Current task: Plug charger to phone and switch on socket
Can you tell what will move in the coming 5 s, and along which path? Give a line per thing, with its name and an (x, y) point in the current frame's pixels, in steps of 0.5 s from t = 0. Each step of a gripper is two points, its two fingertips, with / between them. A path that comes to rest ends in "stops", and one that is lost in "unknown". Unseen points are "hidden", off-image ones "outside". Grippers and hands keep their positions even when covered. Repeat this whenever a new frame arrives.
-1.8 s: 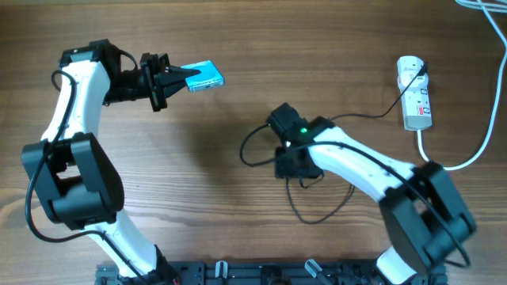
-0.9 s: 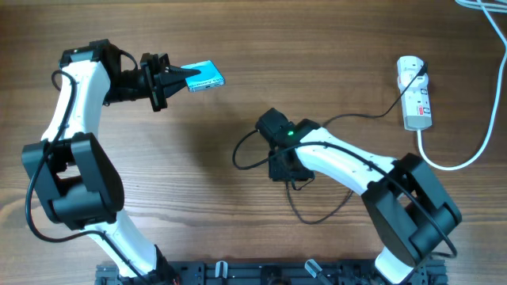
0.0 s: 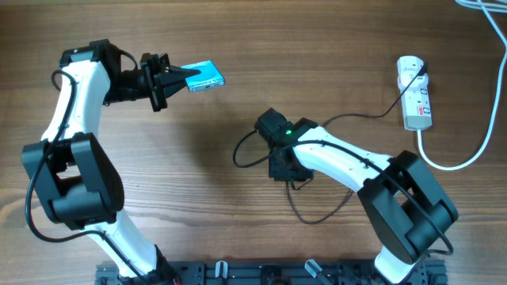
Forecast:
blue-screen smartphone: (203, 76) (203, 76) (203, 76) (203, 76) (203, 76) (202, 74) (204, 74) (230, 78) (256, 83) (263, 88) (262, 92)
black charger cable: (341, 156) (341, 156) (341, 156) (341, 156) (341, 156) (341, 154) (342, 153) (340, 153) (335, 154) (332, 152) (329, 149)
robot's left gripper: (199, 74)/(199, 74) (199, 75)/(199, 74) (199, 75)/(199, 74) (199, 75)/(199, 74) (199, 75)/(199, 74) (199, 75)/(199, 74) (200, 72)/(200, 72) (224, 73)/(224, 73) (256, 80)/(256, 80) (261, 86)/(262, 86) (261, 89)/(261, 89)
robot's right gripper: (283, 175)/(293, 176) (285, 177)/(292, 177) (286, 177)/(291, 178) (286, 178)/(292, 178) (287, 179)/(290, 179) (289, 179)/(289, 179) (298, 163)/(298, 162) (290, 169)/(291, 169) (279, 167)/(280, 167) (268, 160)/(269, 160) (266, 155)/(266, 155)

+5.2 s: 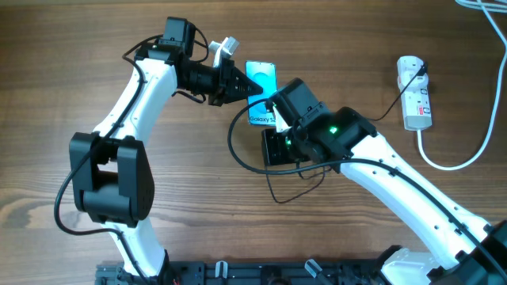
blue-screen smartphone: (261, 93) (264, 97) (265, 97) (264, 97) (264, 97) (263, 97) (263, 97) (260, 96) (257, 95) (256, 103) (257, 113)
robot's left gripper: (260, 92)/(260, 91) (264, 96)/(264, 96) (264, 96)/(264, 96) (264, 96)/(264, 96) (264, 96)/(264, 96) (263, 96)/(263, 96) (262, 97)/(263, 97) (260, 96)/(260, 96) (256, 95)/(256, 95) (256, 98)/(256, 98) (255, 117)/(255, 117)
robot's right gripper: (265, 151)/(266, 151) (265, 151)/(266, 151) (266, 151)/(267, 151) (265, 149)/(266, 149) (266, 148)/(266, 148) (266, 148)/(266, 148) (265, 148)/(266, 148) (264, 146)/(264, 146) (259, 141)/(261, 141) (248, 135)/(278, 133) (271, 142)/(312, 141)

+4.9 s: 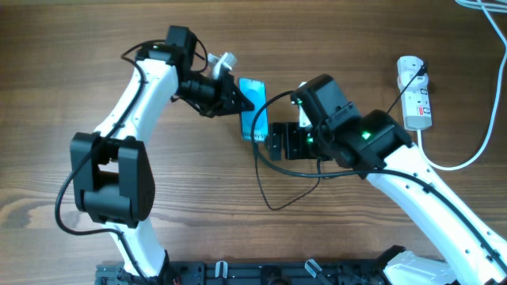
blue-screen smartphone: (253, 110) (268, 124) (268, 127) (268, 131) stops
black charger cable: (323, 150) (329, 155) (330, 155) (331, 156) (332, 157) (329, 156) stops
robot's left gripper: (252, 110)/(253, 109) (268, 121)/(269, 121) (269, 129)/(269, 129) (262, 131)/(268, 130) (252, 134)/(272, 131) (209, 122)/(241, 114) (150, 91)/(190, 75) stops
robot's right gripper: (268, 143)/(308, 141) (272, 144)/(312, 145) (272, 143)/(312, 145) (272, 143)/(312, 145) (285, 151)/(327, 154) (314, 145)/(357, 153) (394, 89)/(435, 112) (436, 67)/(477, 94) (460, 81)/(490, 111) (443, 87)/(470, 114) (438, 89)/(464, 115)

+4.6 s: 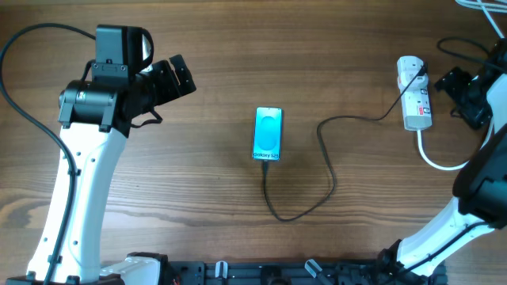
robot's right gripper: (440, 90)/(467, 117) (438, 88)/(464, 114) (431, 88)/(456, 114) (427, 89)/(451, 115) (426, 90)/(449, 116) (425, 90)/(449, 117) (424, 91)/(447, 117) (416, 100)/(441, 126) (439, 102)/(468, 134) (426, 119)/(464, 150) (422, 144)/(458, 175)

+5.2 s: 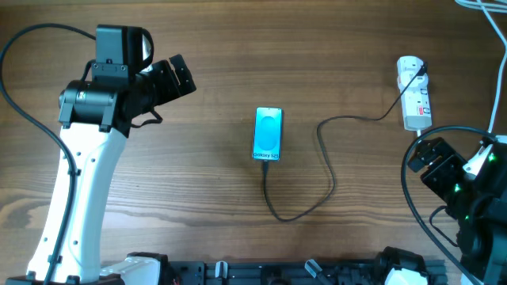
robot's right gripper: (421, 144)/(458, 175) (421, 143)/(457, 175) (396, 127)/(443, 133) (377, 142)/(426, 135) (363, 144)/(409, 133) (355, 148)/(400, 136) (356, 149)/(399, 142) (360, 148)/(404, 142) stops

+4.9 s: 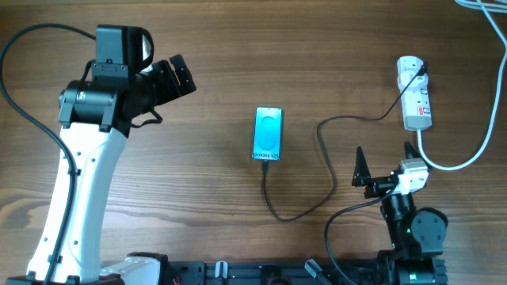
robot's left gripper: (149, 91)/(189, 75) (149, 91)/(189, 75) (150, 108)/(190, 93) (140, 133)/(182, 123) (142, 135)/(184, 133) (148, 147)/(190, 153) (148, 144)/(190, 150) (141, 145)/(184, 149) (133, 146)/(176, 147) (135, 151)/(176, 151) (132, 151)/(175, 151)

